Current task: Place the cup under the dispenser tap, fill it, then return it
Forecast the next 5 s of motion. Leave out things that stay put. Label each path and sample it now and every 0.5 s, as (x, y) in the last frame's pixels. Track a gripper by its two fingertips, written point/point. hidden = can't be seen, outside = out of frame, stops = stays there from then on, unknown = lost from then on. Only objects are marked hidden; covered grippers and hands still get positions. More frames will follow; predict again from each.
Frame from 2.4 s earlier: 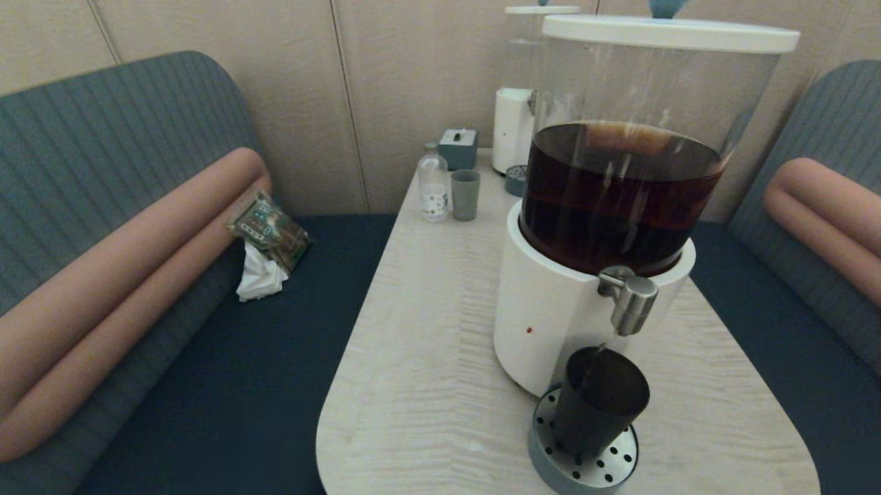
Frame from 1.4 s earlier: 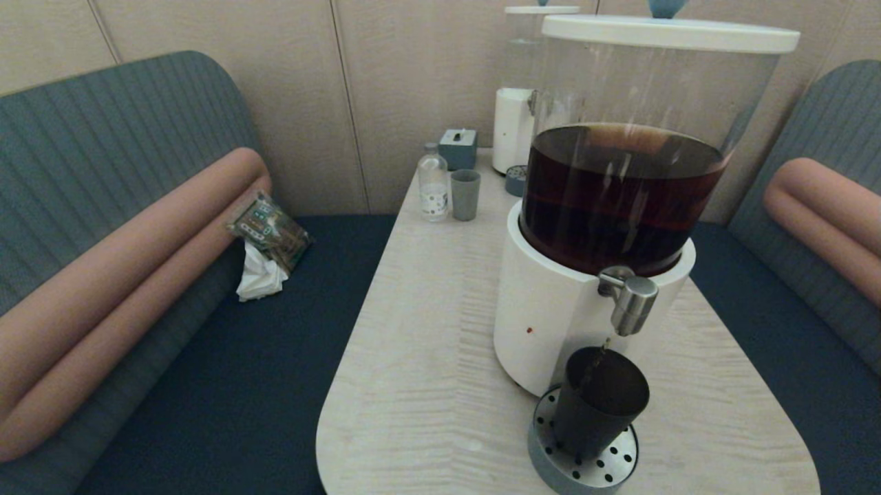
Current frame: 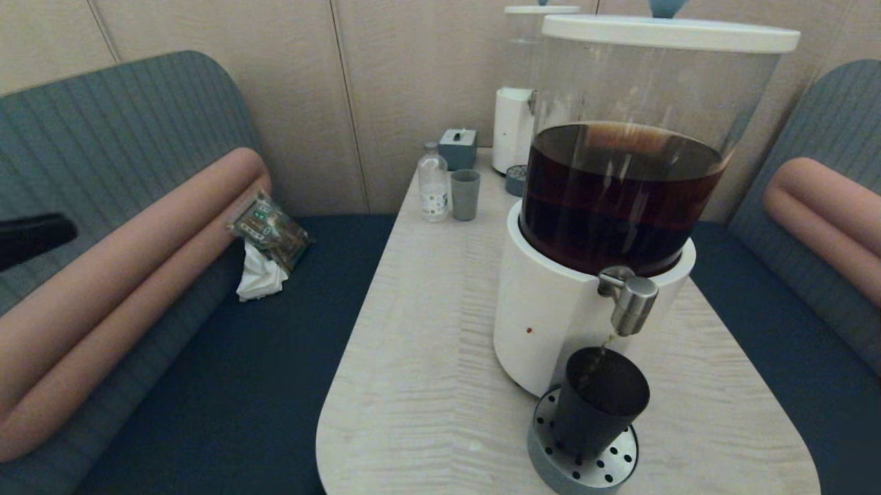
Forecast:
robot's left gripper: (64, 217)/(65, 217) (299, 156)/(299, 156) (388, 198)/(389, 198) (395, 248)/(395, 249) (491, 250)/(492, 251) (534, 276)/(535, 278) (569, 278)/(570, 280) (583, 279)/(584, 281) (587, 275)/(588, 276) (592, 271)/(593, 272) (603, 268)/(604, 270)

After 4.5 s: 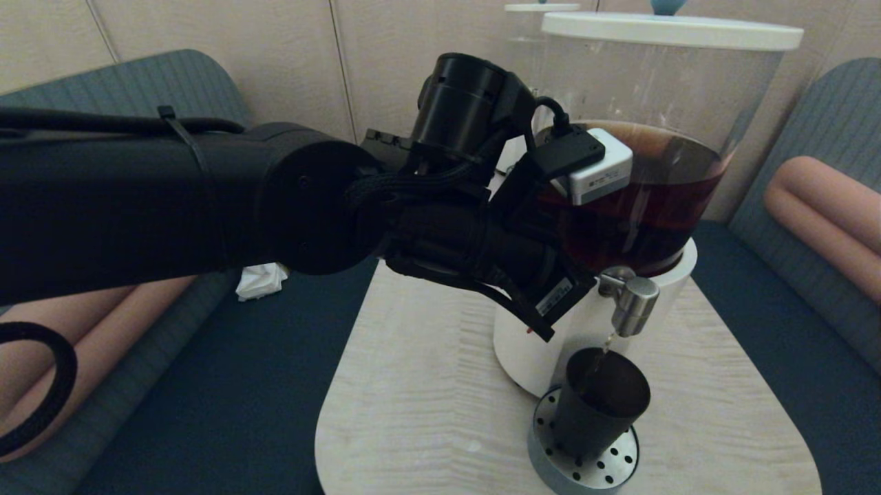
robot's left gripper: (592, 271)/(593, 272) (602, 269)/(603, 270) (617, 263)/(618, 265) (615, 262)/(617, 263) (598, 274)/(599, 275) (585, 289)/(587, 290) (597, 288)/(598, 290) (609, 286)/(610, 288) (618, 278)/(619, 280) (629, 270)/(630, 272) (643, 268)/(644, 270)

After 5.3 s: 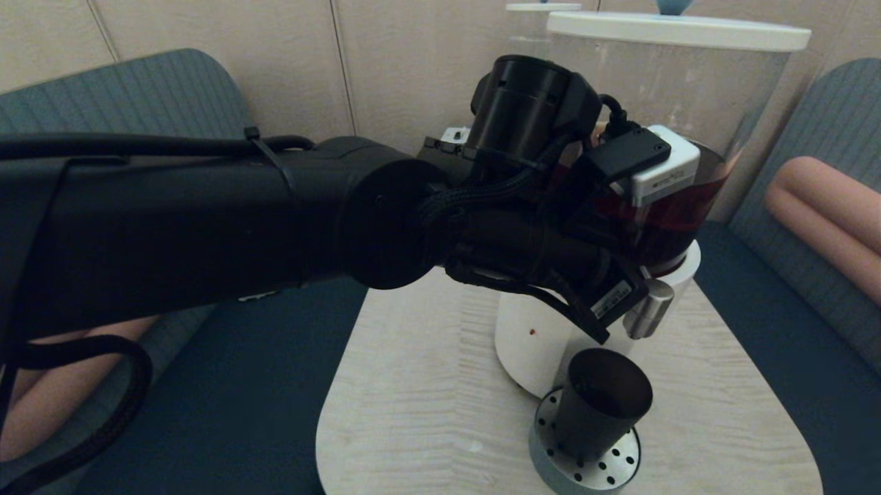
robot's left gripper: (644, 271)/(646, 272) (622, 286)/(624, 287) (584, 297)/(585, 298) (562, 278)/(563, 280) (525, 321)/(526, 323) (528, 338)/(530, 340) (515, 367)/(524, 377) (499, 352)/(543, 393) (500, 358)/(554, 409) (505, 361)/(562, 415) (514, 361)/(573, 414)

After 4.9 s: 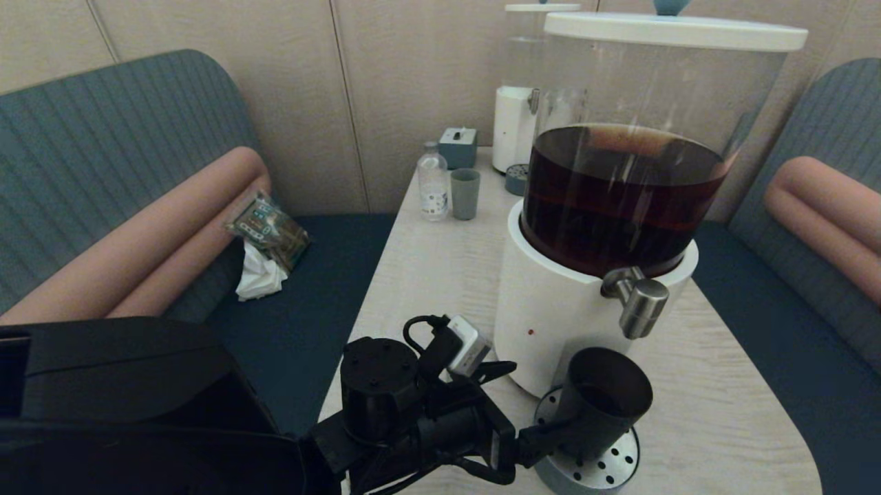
robot's left gripper: (513, 361)/(572, 415) (517, 361)/(575, 414) (512, 357)/(571, 406) (515, 364)/(574, 417) (522, 365)/(582, 423) (524, 364)/(585, 421) (527, 366)/(587, 424) (531, 367)/(591, 424) (540, 368)/(602, 428) (544, 367)/(606, 425) (554, 363)/(618, 422)

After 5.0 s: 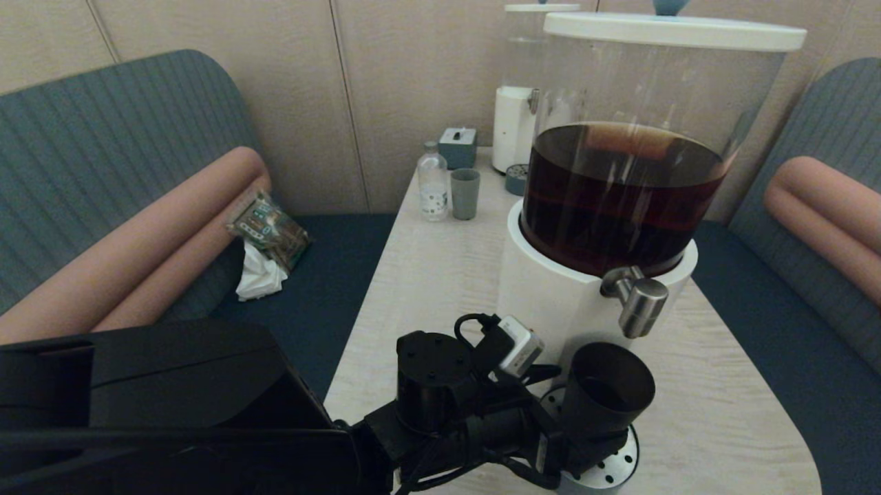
black cup: (606, 396) (606, 396) (606, 396) (606, 396) (606, 396) (605, 396) (604, 396) (590, 394) (575, 392) (558, 389) (501, 362)
robot's left gripper: (554, 363)/(618, 422) (562, 363)/(626, 423) (566, 362)/(630, 421) (575, 361)/(642, 420) (580, 361)/(647, 421) (589, 368)/(636, 408) (594, 372)/(633, 406) (589, 379)/(628, 415) (573, 378)/(613, 414) (548, 366)/(588, 398) (494, 341)/(532, 365)

